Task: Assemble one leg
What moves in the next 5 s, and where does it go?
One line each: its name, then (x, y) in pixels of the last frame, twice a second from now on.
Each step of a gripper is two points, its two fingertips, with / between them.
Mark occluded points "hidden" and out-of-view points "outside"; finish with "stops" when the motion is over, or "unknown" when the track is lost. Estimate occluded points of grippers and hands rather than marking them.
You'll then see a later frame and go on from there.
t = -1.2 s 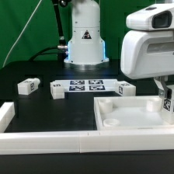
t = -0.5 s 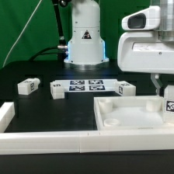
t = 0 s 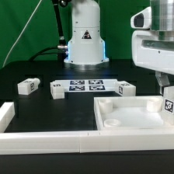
gripper: (170, 95)/outside outside (167, 92)/outside (160, 96)/outside (158, 98)/outside (167, 98)/outside (165, 98)/outside (165, 97)/outside (168, 95)/(172, 99) (170, 93)/(172, 103) (163, 93)/outside

